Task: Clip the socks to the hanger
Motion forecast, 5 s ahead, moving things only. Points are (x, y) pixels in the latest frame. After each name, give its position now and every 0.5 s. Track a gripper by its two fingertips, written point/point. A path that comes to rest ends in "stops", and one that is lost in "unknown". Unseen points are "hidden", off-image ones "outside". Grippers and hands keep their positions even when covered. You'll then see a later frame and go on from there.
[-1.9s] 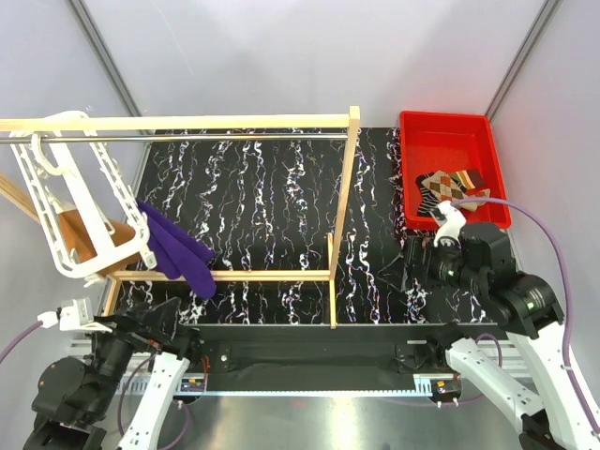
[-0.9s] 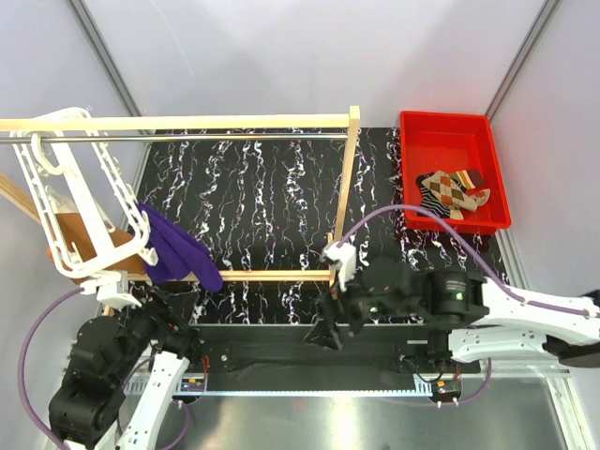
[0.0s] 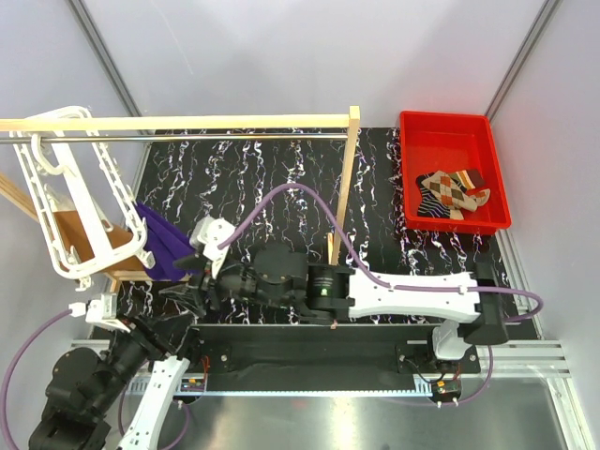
white plastic clip hanger: (80, 193) (80, 194) (80, 194) (80, 194) (80, 187) (80, 199) (90, 191) (92, 191) (90, 190) (86, 190) (82, 190)
robot's left gripper: (179, 312)/(191, 311) (171, 322)/(182, 327) (156, 334)/(167, 341) (141, 342)/(150, 350) (127, 294)/(135, 298) (131, 260)/(141, 256) (139, 257)/(149, 251) (148, 259)/(159, 252) (156, 255)/(164, 249) (160, 250)/(160, 250) (159, 249)/(159, 249)
robot's right gripper: (161, 292)/(174, 264) (145, 275)/(158, 248) (139, 275)/(150, 250) (141, 264)/(144, 257) (151, 269)/(154, 261) (160, 272)/(162, 264) (166, 273)/(169, 266) (168, 273)/(171, 266) (168, 275)/(171, 267) (170, 274)/(173, 267) (208, 305)/(225, 264)

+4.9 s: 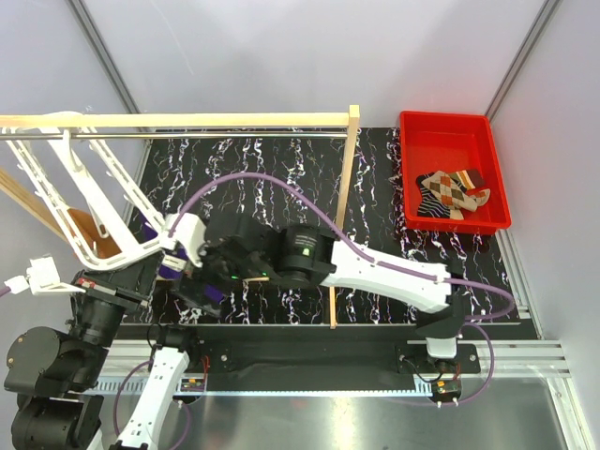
white plastic clip hanger: (82, 191) (82, 187) (82, 185) (82, 184) (82, 184) (81, 181) (81, 179) (81, 180) (82, 182) (88, 179) (95, 177)
tan and orange argyle sock: (454, 191) (454, 191) (454, 191) (454, 191) (454, 191) (452, 191) (450, 191) (450, 179) (446, 168) (439, 170) (436, 174)
robot's right gripper: (188, 303)/(204, 262) (298, 281)/(330, 254) (377, 234)/(416, 244) (419, 202)/(451, 222) (448, 165)/(457, 173) (434, 166)/(444, 174) (433, 175)/(438, 179) (440, 174)/(440, 174) (436, 145)/(436, 145) (419, 155)/(427, 159) (421, 147)/(428, 151)

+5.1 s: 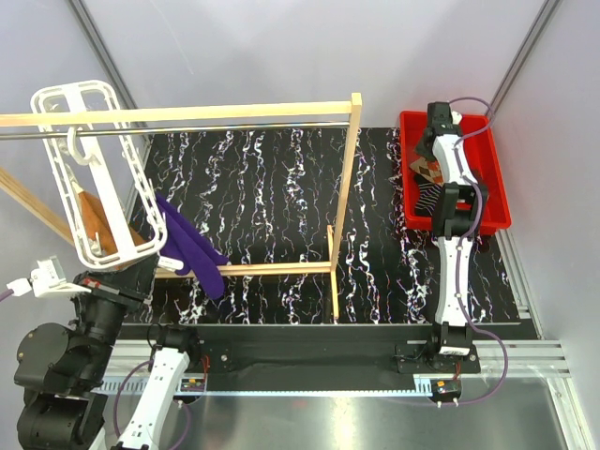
tan and orange argyle sock: (435, 174) (435, 174) (435, 174) (435, 174) (434, 174) (434, 175) (427, 185) (415, 202) (403, 219) (352, 289) (275, 301)
robot's right gripper: (420, 155)/(426, 158) (421, 162)/(425, 164) (424, 165)/(424, 165) (421, 150)/(429, 155) (412, 165)/(422, 171) (419, 172)/(420, 172) (426, 171)/(426, 171) (440, 163)/(440, 163) (409, 215)/(409, 215) (361, 282)/(361, 282) (277, 297)/(277, 297)

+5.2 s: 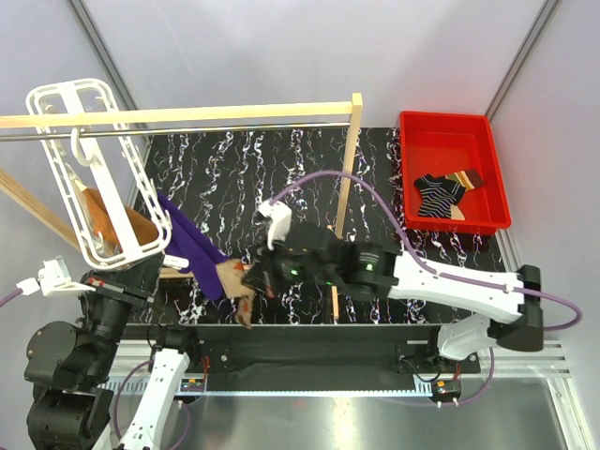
white plastic clip hanger: (98, 173) (99, 173) (99, 173) (100, 173) (101, 174) (108, 178) (108, 182) stops
tan and orange argyle sock: (237, 289) (217, 269) (208, 267) (204, 273) (199, 275) (197, 280) (200, 268) (221, 235) (234, 221) (224, 241) (228, 236)
robot's left gripper: (160, 251)/(160, 251) (160, 251)/(160, 251) (160, 251)/(160, 251) (160, 251)/(160, 251) (161, 251)/(161, 251) (158, 259)/(166, 255) (150, 280)/(166, 279) (108, 299)/(124, 299) (147, 244)/(163, 240) (156, 232)/(170, 227) (158, 231)/(171, 227)
robot's right gripper: (243, 279)/(243, 279) (216, 256)/(216, 256) (207, 256)/(207, 256) (202, 263)/(202, 263) (193, 265)/(193, 265) (188, 268)/(188, 268) (193, 257)/(193, 257) (217, 224)/(217, 224) (238, 202)/(239, 202) (239, 219)/(261, 204) (223, 280)/(230, 253)

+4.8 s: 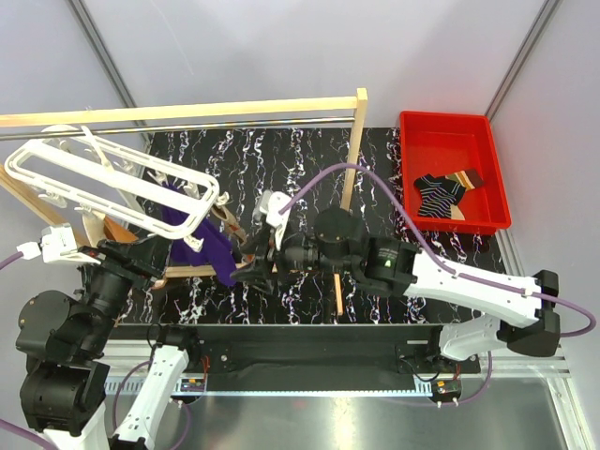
tan and orange argyle sock: (229, 236) (227, 236) (225, 236) (227, 240) (226, 240) (228, 241) (232, 239) (232, 248) (237, 240) (239, 238) (240, 236)
robot's left gripper: (158, 231)/(171, 227) (158, 231)/(171, 227) (159, 231)/(172, 227) (159, 231)/(172, 227) (159, 231)/(172, 227) (160, 233)/(173, 229) (181, 244)/(193, 247) (177, 232)/(190, 232) (183, 228)/(195, 227) stops
robot's right gripper: (231, 274)/(240, 249) (197, 268)/(203, 239) (186, 251)/(192, 231) (184, 250)/(190, 231) (184, 250)/(189, 233) (186, 244)/(188, 239) (195, 244)/(198, 239) (204, 251)/(207, 245) (202, 253)/(205, 247) (201, 250)/(204, 244) (198, 258)/(201, 253)

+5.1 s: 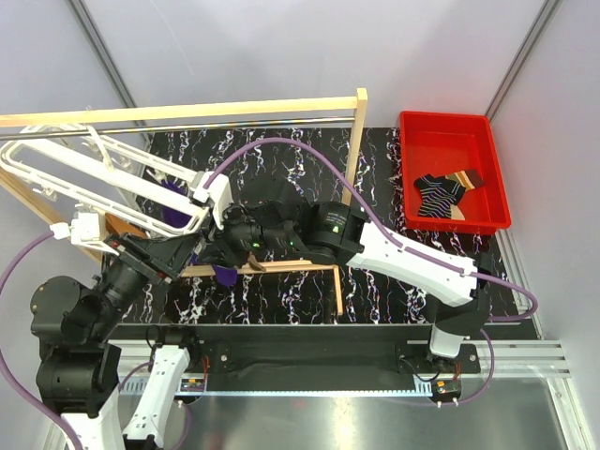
tan and orange argyle sock: (240, 236) (234, 242) (233, 238) (236, 236) (233, 237) (227, 240) (228, 241) (229, 241) (230, 242) stops
beige sock with brown striped cuff: (462, 187) (462, 187) (462, 187) (462, 187) (462, 187) (462, 187) (462, 187) (462, 187) (462, 187) (464, 175) (467, 154)
robot's right gripper: (198, 259)/(200, 253) (195, 257)/(198, 252) (193, 261)/(196, 255) (223, 273)/(238, 244) (313, 261)/(343, 244) (398, 222)/(432, 233) (432, 178)/(455, 200) (461, 159)/(472, 174) (457, 169)/(469, 184) (461, 172)/(461, 173) (470, 143)/(470, 143)

